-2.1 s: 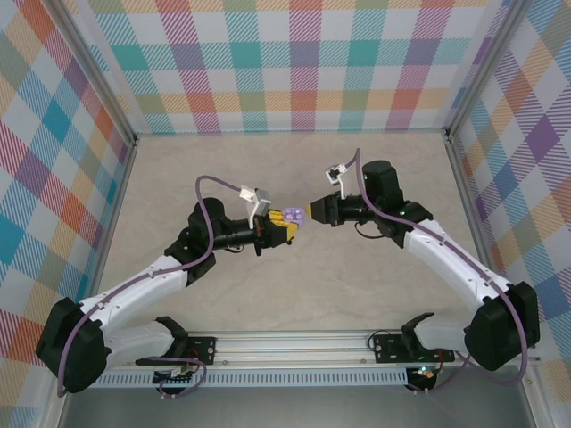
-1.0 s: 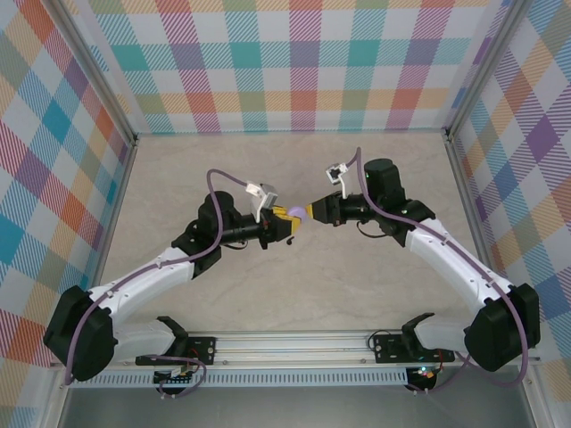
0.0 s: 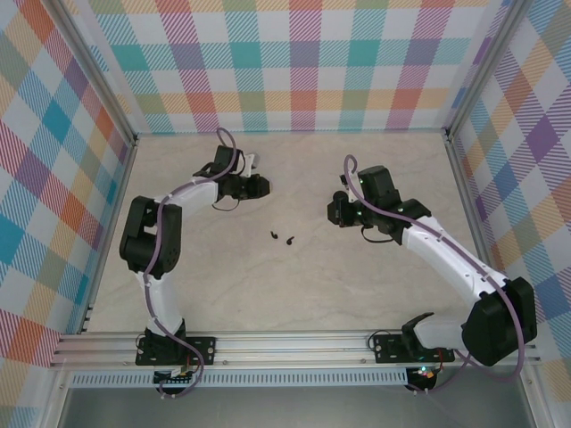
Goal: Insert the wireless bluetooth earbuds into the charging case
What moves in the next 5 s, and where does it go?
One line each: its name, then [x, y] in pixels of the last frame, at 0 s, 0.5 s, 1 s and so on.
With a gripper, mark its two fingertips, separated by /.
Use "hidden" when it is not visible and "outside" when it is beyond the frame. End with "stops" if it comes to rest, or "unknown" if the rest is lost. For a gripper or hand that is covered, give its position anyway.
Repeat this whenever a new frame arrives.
black earbud charging case: [340, 197] [340, 197] [340, 197] hidden [340, 197] [340, 197] [341, 198] [332, 221] [319, 240] stops
robot's left gripper: [264, 190]/[268, 189] [258, 195]/[263, 194] [250, 198]/[266, 194] [230, 195]/[249, 193] [232, 225]/[251, 223] [230, 224]/[250, 223] [228, 226]/[249, 224] [229, 226]/[249, 224] [231, 227]/[251, 225] [243, 228]/[261, 226] [284, 238]/[298, 235]
robot's right gripper: [328, 211]/[335, 211] [328, 215]/[335, 214] [331, 220]/[342, 219] [334, 202]/[351, 204] [328, 194]/[351, 195] [331, 198]/[350, 198] [332, 200]/[346, 198] [325, 222]/[338, 218] [309, 248]/[322, 239] [314, 235]/[333, 230] [328, 239]/[337, 242]

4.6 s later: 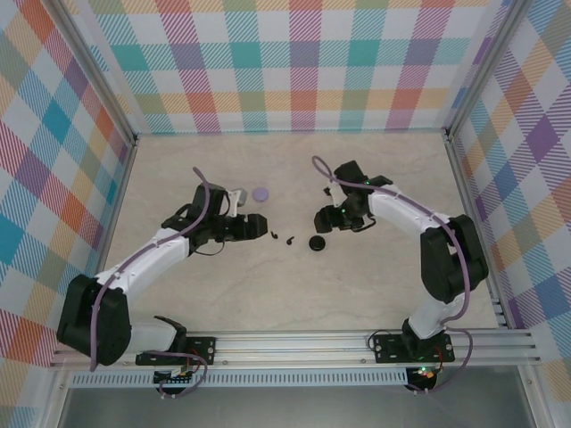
black earbud charging case: [317, 243] [317, 243] [317, 243] [317, 243] [317, 243] [315, 239] [310, 223] [308, 213] stops
robot's left gripper: [250, 230]/[267, 228] [290, 238]/[303, 235] [303, 240]/[313, 236] [305, 245]/[315, 242] [311, 244]/[318, 241] [313, 242]/[317, 240] [306, 220]/[309, 219] [304, 209]/[307, 211] stops
robot's right gripper: [319, 230]/[337, 227] [326, 239]/[335, 242] [323, 238]/[328, 240] [322, 239]/[327, 241] [322, 239]/[326, 241] [324, 237]/[331, 240] [331, 218]/[340, 221] [324, 213]/[330, 213] [318, 213]/[320, 210] [313, 215]/[314, 213] [312, 215]/[313, 214]

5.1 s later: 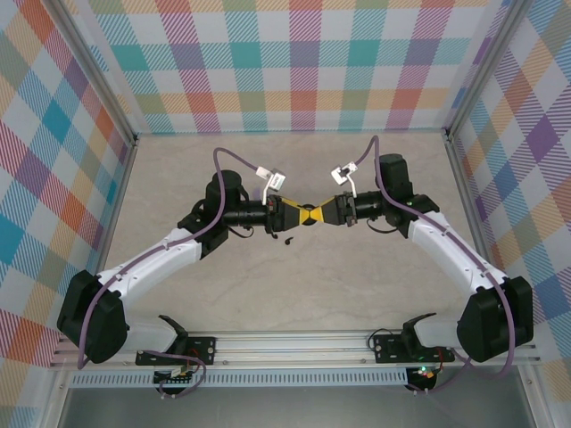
black earbud charging case: [308, 215] [307, 212] [307, 209] [307, 210] [307, 211] [307, 212] [302, 211] [302, 214] [303, 216] [300, 216] [289, 219]
robot's left gripper: [305, 211]/[308, 214] [302, 209]/[307, 215] [301, 210]/[307, 217] [305, 212]/[309, 217] [307, 213]/[310, 218] [308, 216]/[309, 218] [302, 212]/[304, 217] [305, 216]/[307, 221] [304, 219]/[305, 224] [303, 219]/[304, 225] [286, 225]/[289, 231]
robot's right gripper: [312, 215]/[313, 213] [313, 211]/[314, 210] [313, 208]/[314, 207] [313, 209]/[313, 208] [312, 211]/[313, 209] [311, 214]/[313, 211] [313, 214]/[319, 208] [307, 215]/[315, 208] [309, 210]/[320, 202] [312, 203]/[326, 197] [315, 201]/[331, 200]

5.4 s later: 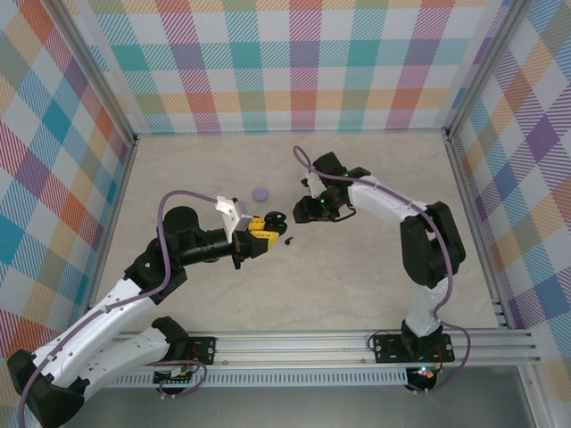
robot's right gripper: [297, 221]/[310, 220] [283, 235]/[292, 233] [288, 240]/[294, 239] [287, 245]/[291, 243] [285, 246]/[290, 245] [283, 243]/[289, 243] [279, 234]/[288, 233] [277, 234]/[290, 226] [274, 238]/[285, 228] [279, 240]/[286, 232] [284, 235]/[289, 231]

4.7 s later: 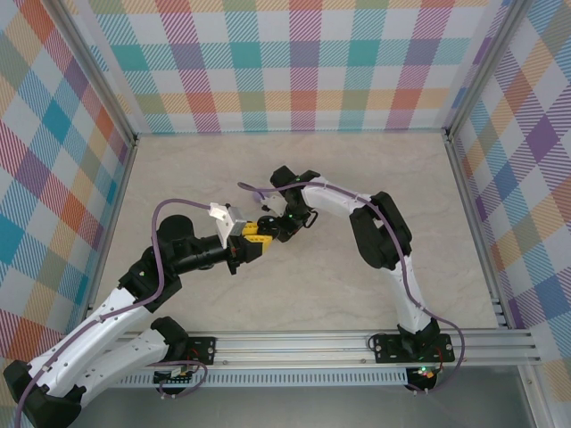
black earbud: hidden [304, 228] [308, 228] [312, 227] [312, 227] [313, 228] [314, 233] stops
robot's right gripper: [281, 239]/[288, 232] [287, 233]/[292, 229] [307, 224]/[316, 221] [308, 226]/[317, 224] [309, 225]/[316, 224] [310, 225]/[316, 224] [312, 229]/[316, 227] [310, 239]/[319, 233] [308, 231]/[321, 231] [307, 232]/[319, 234] [309, 235]/[319, 237]

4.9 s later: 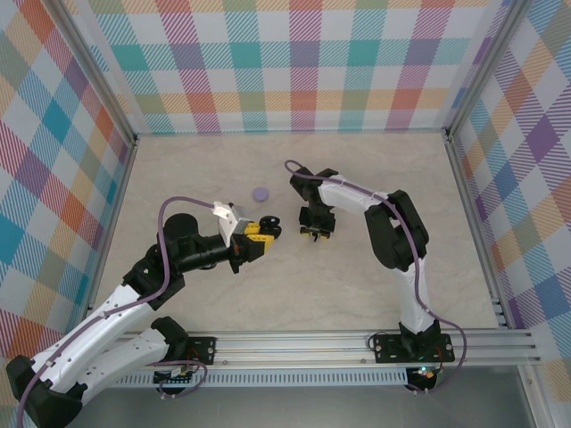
black earbud charging case: [269, 228] [269, 228] [269, 228] [269, 226] [270, 224] [270, 225] [277, 224] [284, 223] [290, 221] stops
black earbud: [315, 237] [313, 237] [313, 237] [314, 236] [317, 231] [320, 226] hidden hidden hidden hidden hidden
robot's left gripper: [269, 232]/[272, 238] [269, 233]/[272, 238] [269, 233]/[272, 238] [269, 231]/[272, 236] [268, 226]/[272, 230] [270, 228]/[274, 230] [274, 227]/[278, 229] [283, 226]/[287, 229] [289, 224]/[292, 228] stops
robot's right gripper: [309, 235]/[320, 237] [309, 235]/[317, 236] [310, 235]/[316, 235] [311, 235]/[316, 234] [312, 233]/[317, 232] [316, 224]/[322, 223] [312, 215]/[317, 214] [298, 213]/[303, 211] [295, 211]/[300, 209] stops

